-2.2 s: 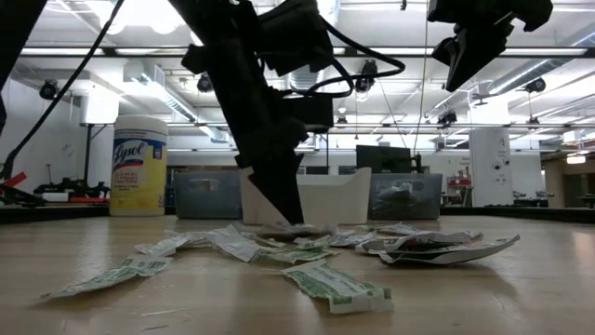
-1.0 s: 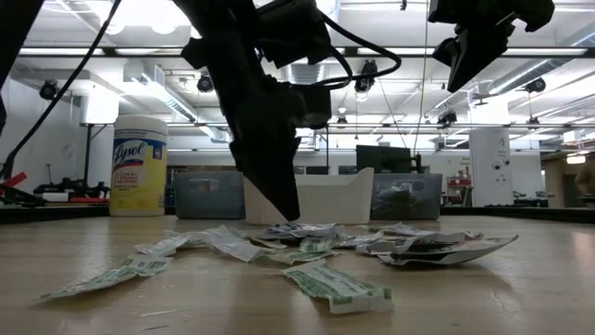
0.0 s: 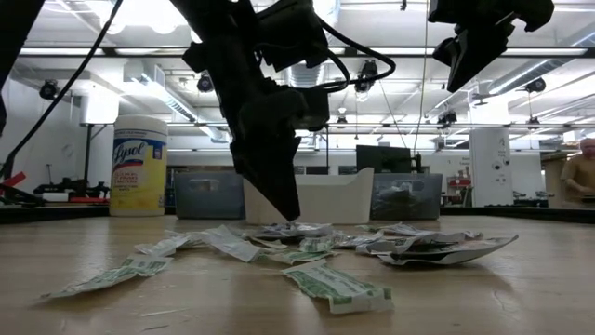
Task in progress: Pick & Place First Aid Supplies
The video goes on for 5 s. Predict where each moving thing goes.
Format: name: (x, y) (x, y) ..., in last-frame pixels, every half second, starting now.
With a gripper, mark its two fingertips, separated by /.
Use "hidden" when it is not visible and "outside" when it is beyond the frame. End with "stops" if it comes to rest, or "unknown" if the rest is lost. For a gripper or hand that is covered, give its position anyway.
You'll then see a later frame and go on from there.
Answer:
robot's left gripper: (297, 214)/(299, 212) (296, 213)/(302, 212) (289, 221)/(294, 220) (292, 232)/(297, 232) (301, 226)/(302, 226) (309, 198)/(309, 198) (300, 197)/(300, 197) (289, 197)/(292, 195) (273, 209)/(288, 201) (267, 213)/(281, 206) (266, 223)/(281, 216)

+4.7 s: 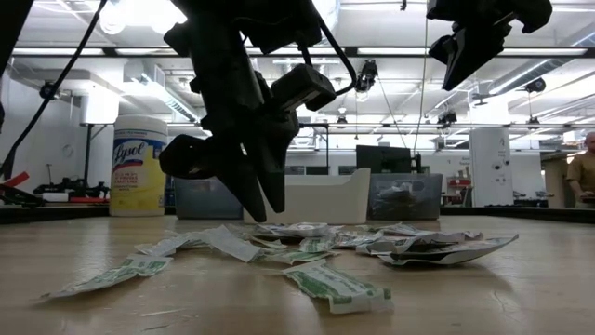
white and blue wipe packet: (295, 230) (295, 230) (297, 230) (300, 229) (301, 219) (294, 223) (286, 232) stops
white printed square packet: (314, 231) (314, 231) (325, 229) (332, 228) (326, 229) stops
robot's left gripper: (268, 215)/(283, 208) (267, 226)/(282, 220) (272, 247)/(284, 242) (279, 237)/(279, 237) (285, 200)/(285, 200) (272, 205)/(272, 205) (244, 214)/(244, 214) (236, 201)/(236, 201) (286, 158)/(286, 158) (320, 146)/(327, 139) (311, 174)/(332, 156)

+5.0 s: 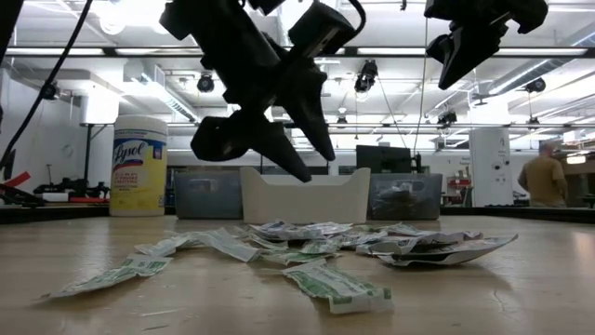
white and blue wipe packet: (286, 232) (286, 232) (286, 232) (286, 232) (286, 232) (286, 232) (285, 223) (283, 204) (286, 153) (303, 119) (311, 141)
white printed square packet: (326, 229) (326, 229) (326, 229) (326, 229) (326, 229) (326, 229) (331, 225) (339, 219) (349, 228) stops
robot's left gripper: (312, 172)/(333, 154) (269, 210)/(285, 201) (275, 208)/(291, 201) (273, 216)/(289, 209) (277, 224)/(294, 216) (280, 223)/(290, 218) (285, 220)/(285, 220) (298, 199)/(298, 199) (269, 145)/(269, 145) (296, 94)/(296, 94) (313, 120)/(313, 120)
robot's right gripper: (441, 88)/(441, 88) (439, 87)/(439, 87) (439, 87)/(439, 87) (439, 87)/(439, 87) (439, 87)/(439, 87) (439, 87)/(439, 87) (439, 87)/(439, 87) (439, 88)/(439, 88) (441, 90)/(441, 90) (440, 93)/(440, 93) (419, 79)/(419, 79)

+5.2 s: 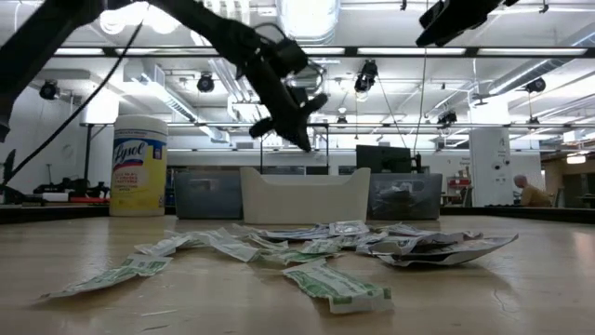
white printed square packet: (349, 228) (349, 228) (349, 228) (349, 228) (349, 228) (349, 228) (349, 228) (347, 229) (344, 231) (345, 231) (351, 206)
robot's left gripper: (309, 146)/(309, 146) (309, 175)/(312, 174) (330, 126)/(336, 118) (357, 77)/(365, 69) (337, 155)/(344, 153) (322, 170)/(326, 169) (330, 195)/(334, 196) (320, 208)/(322, 210) (320, 221)/(322, 222) (317, 230)/(317, 230) (329, 208)/(329, 208)
robot's right gripper: (416, 48)/(416, 48) (428, 44)/(428, 44) (428, 47)/(428, 47) (440, 52)/(440, 52) (461, 18)/(461, 18) (475, 27)/(475, 27) (480, 31)/(480, 31) stops

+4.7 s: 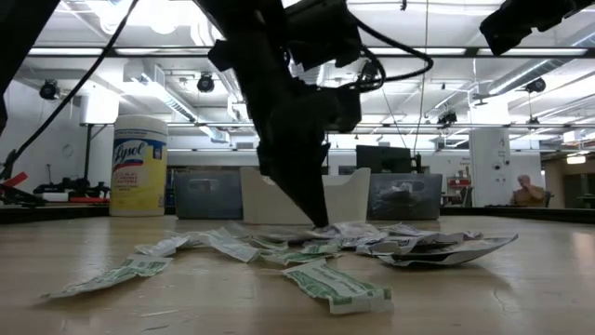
white printed square packet: (348, 230) (353, 190) (358, 150) (355, 121) (316, 137) (314, 165) hidden hidden hidden hidden hidden
flat white and blue packet: (282, 234) (288, 235) (294, 236) (299, 236) stops
robot's left gripper: (326, 220)/(326, 220) (312, 202)/(312, 202) (324, 144)/(324, 144) (336, 87)/(336, 87) (304, 116)/(304, 116) (300, 145)/(300, 145) (301, 168)/(301, 168) (319, 150)/(330, 144) (346, 121)/(359, 108) (315, 127)/(333, 113) (305, 134)/(323, 121)
robot's right gripper: (481, 30)/(481, 30) (481, 30)/(481, 30) (481, 30)/(481, 30) (481, 30)/(481, 30) (474, 38)/(474, 38) (494, 14)/(494, 14) (506, 1)/(506, 1) (507, 0)/(507, 1) outside outside outside

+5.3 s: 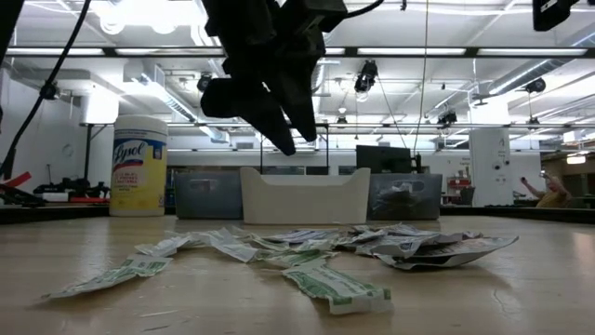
flat white and blue packet: (299, 236) (299, 236) (299, 236) (299, 236) (299, 236) (299, 236) (299, 236) (299, 236) (290, 234) (273, 231) (282, 147)
robot's left gripper: (295, 147)/(314, 134) (295, 149)/(314, 137) (297, 147)/(316, 134) (292, 153)/(311, 140) (297, 150)/(316, 138) (297, 166)/(316, 155) (288, 198)/(308, 192) (282, 215)/(307, 209) (265, 275)/(289, 275) (270, 286)/(270, 286) (297, 142)/(297, 142)
robot's right gripper: outside outside outside (488, 7)/(488, 7) (471, 59)/(471, 59) (470, 74)/(470, 74) (469, 84)/(469, 84) stops

